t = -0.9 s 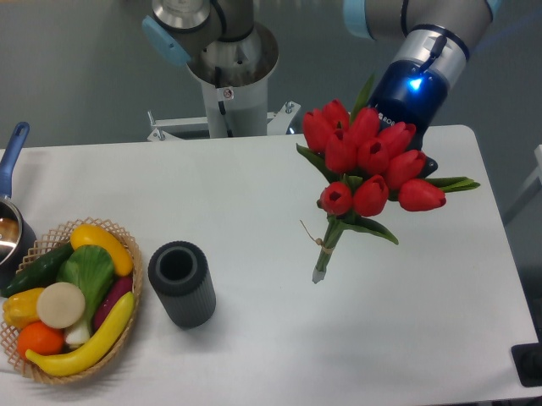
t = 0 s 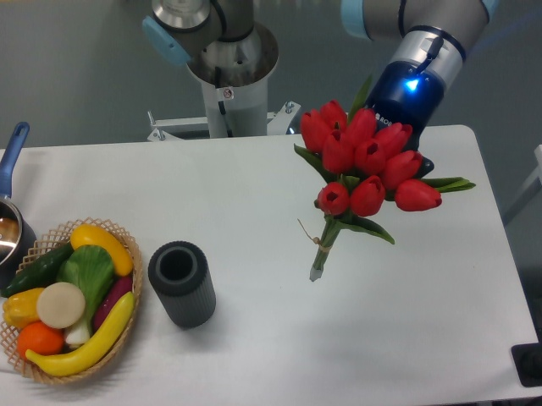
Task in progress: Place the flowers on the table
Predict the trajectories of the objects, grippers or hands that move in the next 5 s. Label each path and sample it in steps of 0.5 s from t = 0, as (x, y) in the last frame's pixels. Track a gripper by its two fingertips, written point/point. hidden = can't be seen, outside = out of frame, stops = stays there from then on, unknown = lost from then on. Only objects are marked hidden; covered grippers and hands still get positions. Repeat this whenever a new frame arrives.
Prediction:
red tulip bouquet: (363, 173) (358, 191) (353, 210) (342, 228) (324, 246) (318, 268) (317, 289) (313, 299) stops
gripper: (353, 216)/(324, 199) (354, 219)/(325, 202) (376, 231)/(348, 221) (355, 244)/(331, 236) (348, 245)/(327, 237) (341, 266)/(323, 256) (334, 288)/(317, 277) (327, 299)/(310, 287) (337, 298)/(299, 273) (385, 271)/(337, 250) (412, 215)/(362, 190)

